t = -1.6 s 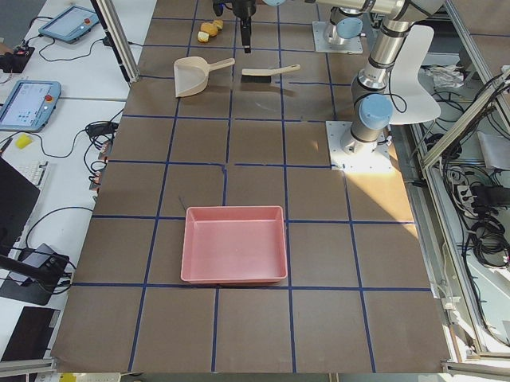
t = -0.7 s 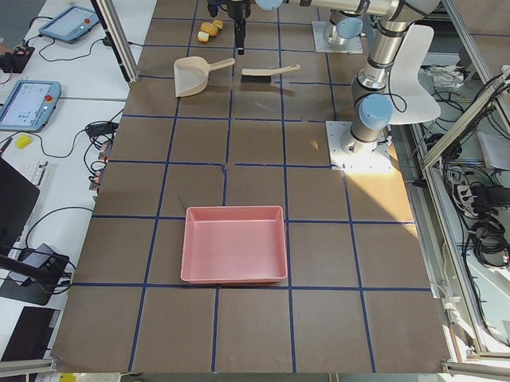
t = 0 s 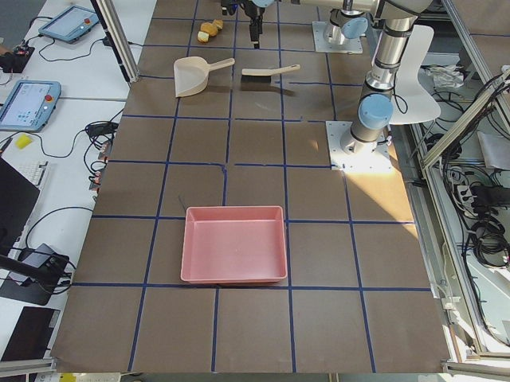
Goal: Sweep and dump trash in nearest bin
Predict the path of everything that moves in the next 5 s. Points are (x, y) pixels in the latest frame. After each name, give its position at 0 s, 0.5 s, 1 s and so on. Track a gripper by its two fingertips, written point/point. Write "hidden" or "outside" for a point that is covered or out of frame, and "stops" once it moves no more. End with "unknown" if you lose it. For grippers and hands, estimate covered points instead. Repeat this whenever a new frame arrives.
beige hand brush with black bristles: (266, 74) (266, 74) (266, 74) (266, 74) (266, 73) (266, 70) (263, 68) (258, 70) (245, 66) (229, 60) (213, 54)
beige dustpan: (196, 74) (196, 74) (196, 74) (196, 74) (196, 74) (196, 74) (196, 74) (196, 74) (199, 63) (203, 48) (206, 32)
robot's left gripper: (258, 49)/(261, 36) (275, 66)/(276, 54) (282, 75)/(283, 64) (284, 77)/(286, 67) (285, 76)/(286, 73) (285, 75)/(285, 72) (285, 72)/(285, 69) (282, 73)/(282, 70) (260, 71)/(259, 68) (238, 57)/(237, 54) (232, 55)/(231, 51)
robot's right gripper: (226, 17)/(228, 7) (219, 27)/(221, 17) (220, 24)/(225, 15) (222, 32)/(226, 22) (221, 61)/(221, 51) (221, 71)/(220, 60) (222, 71)/(221, 62) (223, 71)/(223, 64) (223, 69)/(222, 65) (217, 51)/(217, 47) (222, 12)/(221, 8)

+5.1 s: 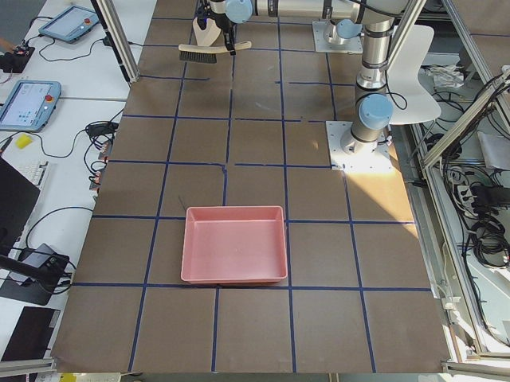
beige hand brush with black bristles: (210, 53) (210, 53) (210, 53) (211, 51) (212, 48) (213, 46) stops
beige dustpan: (207, 29) (205, 23) (203, 18) hidden hidden hidden hidden hidden hidden hidden (222, 2)
robot's right gripper: (224, 5)/(223, 1) outside outside outside outside outside outside outside outside outside outside

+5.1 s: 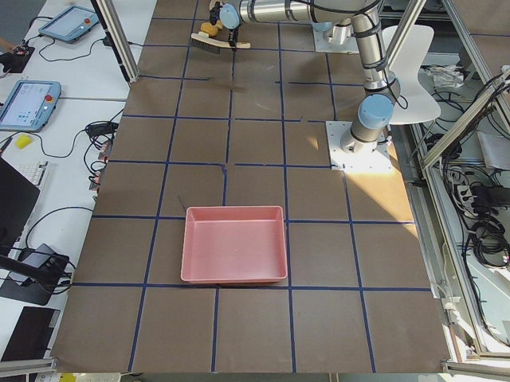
beige hand brush with black bristles: (216, 44) (217, 39) (217, 35) (215, 35) (213, 34) (215, 33) (218, 32) (222, 31) (234, 20) (244, 12) (253, 5)
beige dustpan: (222, 2) (224, 5) (227, 8) (228, 11) stops
orange-brown bread roll: (209, 29) (209, 29) (209, 29) (209, 29) (209, 28) (210, 26) (211, 23) (211, 20) (214, 10) (216, 7) (218, 8)
small yellow chunk: (203, 37) (203, 37) (203, 37) (203, 37) (203, 37) hidden hidden hidden (220, 17) stops
small golden pastry: (218, 25) (218, 25) (218, 25) (218, 25) (218, 25) (218, 23) (218, 21) (218, 18) hidden hidden (230, 8)
robot's left gripper: (235, 51)/(235, 48) (233, 47)/(234, 45) (235, 41)/(235, 39) (230, 42)/(231, 40) (228, 43)/(228, 41) (228, 45)/(228, 43) (230, 47)/(230, 46) (237, 41)/(238, 39) (246, 32)/(248, 30) (255, 25)/(257, 23) (262, 14)/(264, 12)

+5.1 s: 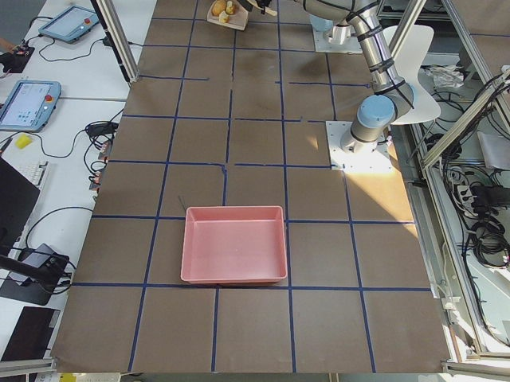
beige hand brush with black bristles: (255, 3) (257, 27) (259, 51) (262, 64) (261, 72) stops
robot's left gripper: (263, 14)/(265, 12) (266, 31)/(267, 29) (275, 56)/(276, 54) (283, 67)/(283, 64) (280, 73)/(280, 70) (280, 74)/(280, 71) (280, 74)/(279, 71) (279, 75)/(279, 71) (276, 76)/(276, 66) (267, 74)/(267, 59) (251, 60)/(251, 45)

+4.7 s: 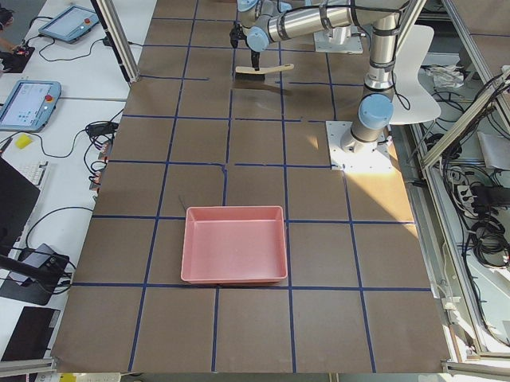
robot's left gripper: (258, 71)/(259, 56) (246, 48)/(246, 33) (238, 41)/(238, 24) (243, 46)/(245, 29) (243, 46)/(245, 29) (242, 48)/(243, 31) stops

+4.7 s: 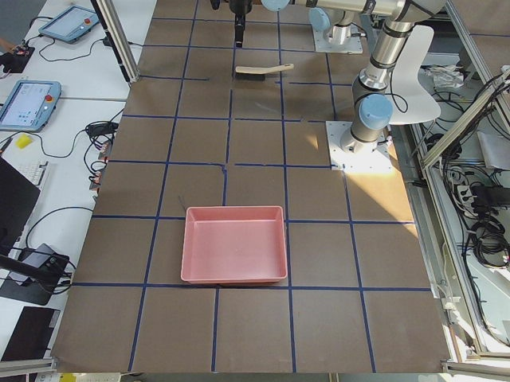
beige dustpan: hidden hidden hidden (196, 45) (192, 59) (192, 65) (194, 69) (195, 72) stops
robot's right gripper: outside outside outside (211, 27)/(210, 24) (208, 42)/(208, 38) (205, 46)/(205, 42) (206, 48)/(205, 44) (206, 48)/(205, 43) (205, 48)/(204, 39) (199, 31)/(199, 21) outside

